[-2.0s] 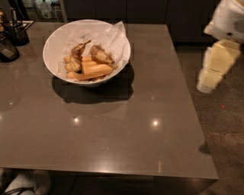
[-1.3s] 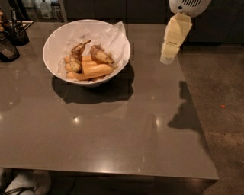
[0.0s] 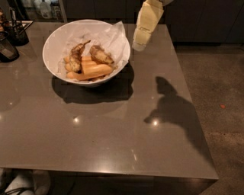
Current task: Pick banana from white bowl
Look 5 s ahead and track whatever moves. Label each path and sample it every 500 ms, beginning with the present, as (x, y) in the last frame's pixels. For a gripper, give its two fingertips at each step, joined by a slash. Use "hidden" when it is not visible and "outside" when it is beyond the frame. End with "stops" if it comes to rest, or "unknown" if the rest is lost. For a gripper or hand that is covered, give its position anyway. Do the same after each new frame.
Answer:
robot gripper with cream fingers: (138, 49)/(148, 10) (127, 53)/(137, 13) (118, 56)/(128, 17) (110, 56)/(120, 19) (103, 55)/(114, 21) (97, 54)/(110, 23) (95, 56)/(108, 27) (93, 58)/(107, 30) (91, 61)/(105, 35) (90, 63)/(104, 38) (88, 63)/(103, 40)

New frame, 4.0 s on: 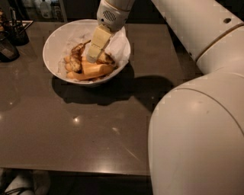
robot gripper with cream fingers: (91, 61)/(105, 35) (90, 63)/(104, 38) (88, 63)/(103, 40) (86, 63)/(101, 41) (87, 64)/(102, 44) (89, 66)/(105, 46) (90, 66)/(106, 49) (91, 66)/(106, 52) (91, 66)/(104, 53) (91, 65)/(102, 53) (96, 61)/(104, 50)

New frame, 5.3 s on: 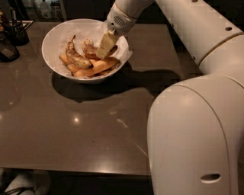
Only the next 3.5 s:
short brown overripe banana: (98, 50) (96, 50) (93, 46) (90, 43) (89, 42) (88, 46) (88, 46) (86, 41)
robot gripper with cream fingers: (100, 57)/(105, 47) (99, 55)/(104, 46) (97, 51)/(101, 42) (96, 49)/(100, 40) (95, 47)/(99, 38) (94, 51)/(97, 42) (93, 52)/(97, 42) (92, 51)/(95, 40)

